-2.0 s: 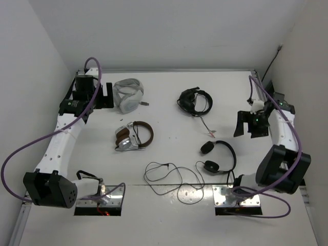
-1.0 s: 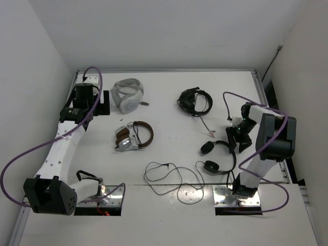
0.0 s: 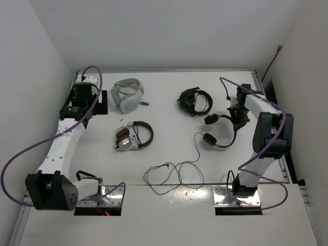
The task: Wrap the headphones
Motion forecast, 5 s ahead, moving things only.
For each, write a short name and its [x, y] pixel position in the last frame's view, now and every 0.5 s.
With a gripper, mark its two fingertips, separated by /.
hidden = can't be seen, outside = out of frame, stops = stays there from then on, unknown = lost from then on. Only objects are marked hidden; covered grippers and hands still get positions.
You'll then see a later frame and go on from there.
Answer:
slim black wired headphones: [218, 132] [224, 136] [224, 136] [224, 136] [224, 136] [224, 136] [224, 132] [223, 116] [222, 108] [225, 107] [226, 108]
robot's left gripper: [83, 108]/[103, 108] [87, 102]/[107, 103] [90, 104]/[109, 104] [90, 103]/[109, 104] [90, 102]/[109, 104] [91, 102]/[110, 104] [92, 102]/[111, 105] [111, 103]/[127, 111] [134, 121]/[144, 133] [160, 145]/[164, 159] [179, 153]/[181, 166]
robot's right gripper: [236, 130]/[236, 130] [238, 129]/[241, 127] [243, 132]/[250, 132] [239, 135]/[245, 135] [239, 137]/[243, 136] [239, 135]/[242, 135] [239, 135]/[239, 135] [243, 107]/[243, 107] [237, 108]/[238, 108] [242, 109]/[242, 109] [243, 109]/[243, 109]

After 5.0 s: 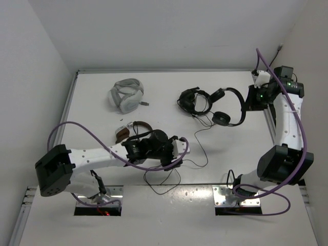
slim black wired headphones: [226, 108] [226, 108] [221, 104] [210, 106] [210, 119] [210, 127] [212, 125] [219, 109] [224, 95] [222, 87] [215, 86]
robot's left gripper: [178, 153]/[180, 166] [185, 158]/[186, 165] [189, 156]/[189, 156] [211, 124]/[211, 124] [198, 95]/[198, 95] [176, 73]/[176, 73] [160, 77]/[160, 77] [155, 100]/[155, 100] [165, 112]/[165, 112] [186, 126]/[186, 126] [208, 135]/[208, 135]
robot's right gripper: [243, 109]/[243, 109] [243, 109]/[243, 110] [239, 106]/[240, 106] [226, 107]/[226, 106] [227, 116]/[227, 116] [228, 122]/[228, 122] [230, 122]/[231, 122] [238, 107]/[238, 106] [238, 100]/[238, 100] [238, 93]/[239, 94] [234, 91]/[235, 92]

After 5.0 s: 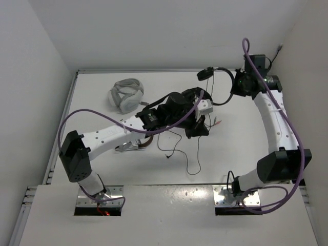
slim black wired headphones: [214, 86] [215, 98] [212, 109] [212, 111] [209, 118] [215, 113] [219, 109] [224, 107] [225, 107] [226, 106] [227, 104]
robot's left gripper: [209, 134]/[209, 134] [208, 114]/[208, 114] [200, 93]/[200, 93] [191, 93]/[191, 93] [186, 97]/[188, 100] [182, 104]/[185, 107] [153, 124]/[155, 129] [159, 150]/[160, 153] [174, 148]/[175, 152] [178, 147]/[180, 150] [179, 147]/[180, 148]
robot's right gripper: [233, 91]/[234, 91] [235, 96]/[236, 96] [231, 101]/[232, 101] [231, 104]/[232, 104] [226, 110]/[227, 109] [230, 110]/[231, 110] [238, 108]/[239, 108] [242, 107]/[242, 107] [243, 109]/[243, 109] stops

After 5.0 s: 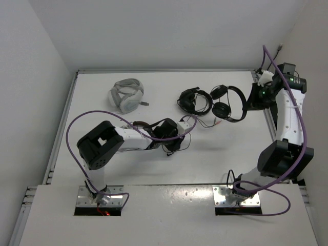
slim black wired headphones: [227, 104] [225, 104] [225, 100] [217, 105] [209, 111] [204, 117] [199, 122] [202, 124] [202, 119] [202, 104] [217, 67]
robot's left gripper: [178, 146]/[180, 148] [180, 146]/[180, 146] [188, 151]/[188, 151] [206, 137]/[206, 137] [210, 97]/[210, 97] [208, 82]/[208, 82] [199, 62]/[199, 62] [166, 63]/[166, 63] [145, 72]/[145, 72] [134, 83]/[134, 83] [134, 82]/[134, 82]
robot's right gripper: [244, 109]/[244, 109] [242, 109]/[242, 109] [243, 108]/[244, 108] [235, 105]/[235, 105] [227, 113]/[228, 113] [222, 119]/[222, 119] [215, 124]/[215, 124] [220, 122]/[220, 122] [220, 112]/[221, 112] [218, 100]/[219, 100] [228, 77]/[229, 77]

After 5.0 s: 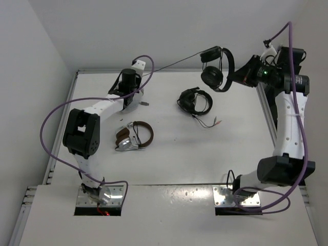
slim black wired headphones: [217, 68] [226, 50] [236, 46] [223, 57] [207, 80] [199, 86] [195, 93] [194, 94] [195, 95] [197, 113] [201, 132]
robot's left gripper: [134, 82]/[134, 82] [150, 91]/[150, 91] [172, 115]/[172, 115] [196, 129]/[196, 129] [212, 100]/[212, 100] [204, 64]/[204, 64] [178, 47]/[178, 47] [180, 87]/[180, 87] [182, 108]/[182, 108] [179, 132]/[179, 132] [186, 150]/[186, 150]
robot's right gripper: [228, 77]/[229, 77] [234, 64]/[234, 64] [248, 64]/[248, 64] [238, 69]/[239, 69] [227, 85]/[227, 85] [217, 90]/[217, 90] [213, 95]/[213, 95] [210, 95]/[210, 95] [212, 98]/[213, 99] [216, 119]/[216, 119] [221, 133]/[221, 133]

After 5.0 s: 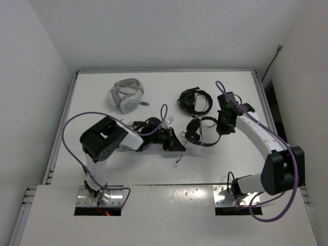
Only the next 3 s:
slim black wired headphones: [201, 132] [201, 133] [203, 136] [203, 143] [204, 146] stops
robot's left gripper: [186, 150]/[186, 150] [194, 162]/[197, 160] [190, 164]/[195, 161] [181, 151]/[186, 149] [175, 138]/[181, 138] [144, 97]/[156, 97] [101, 107]/[116, 105]
robot's right gripper: [221, 133]/[221, 133] [219, 138]/[220, 138] [222, 142]/[222, 142] [222, 149]/[223, 150] [212, 151]/[226, 153] [220, 110]/[240, 110] [240, 115]/[256, 116]

